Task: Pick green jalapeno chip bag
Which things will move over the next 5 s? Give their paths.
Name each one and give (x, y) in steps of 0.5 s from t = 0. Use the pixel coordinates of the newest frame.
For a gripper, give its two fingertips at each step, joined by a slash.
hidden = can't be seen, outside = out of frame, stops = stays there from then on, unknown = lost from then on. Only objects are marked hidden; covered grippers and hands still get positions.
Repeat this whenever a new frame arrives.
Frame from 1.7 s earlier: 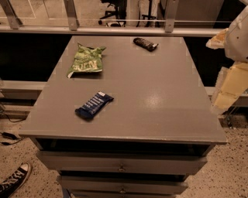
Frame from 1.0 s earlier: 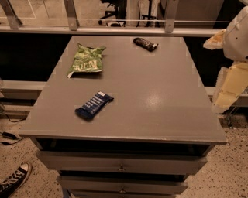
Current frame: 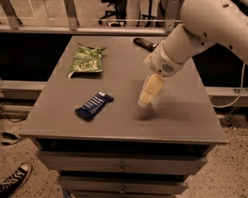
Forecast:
green jalapeno chip bag: (87, 60) (87, 60) (87, 60) (87, 60) (87, 60) (87, 60) (86, 59) (85, 55) stops
robot gripper with yellow fingers: (142, 104)/(145, 61) (138, 102)/(143, 60) (129, 94)/(136, 56) (116, 83)/(127, 51) (103, 74)/(118, 48) (93, 70)/(110, 48) (88, 71)/(104, 51) (92, 67)/(101, 56) (95, 64)/(99, 59) stops

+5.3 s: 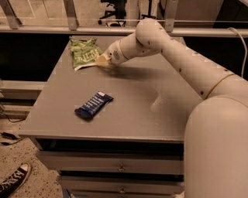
robot gripper with yellow fingers: (96, 62)/(98, 59) (91, 66)/(101, 54) (86, 71)/(105, 50) (86, 71)/(105, 49) (88, 72)/(109, 47) (94, 68)/(114, 28) (95, 67)/(111, 17) (91, 67)/(109, 21) (86, 66)/(107, 25) (86, 64)/(109, 28) (88, 63)/(111, 32)

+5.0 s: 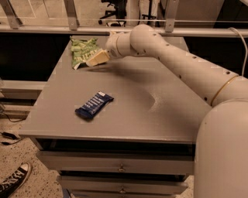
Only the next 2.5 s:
green jalapeno chip bag: (85, 52) (85, 51) (83, 49) (84, 47) (85, 44) (83, 38)
robot gripper with yellow fingers: (88, 63)/(111, 32) (88, 61)/(106, 39) (89, 56)/(98, 45) (92, 47)/(95, 43) (90, 39)/(93, 36) (87, 30)/(90, 26)

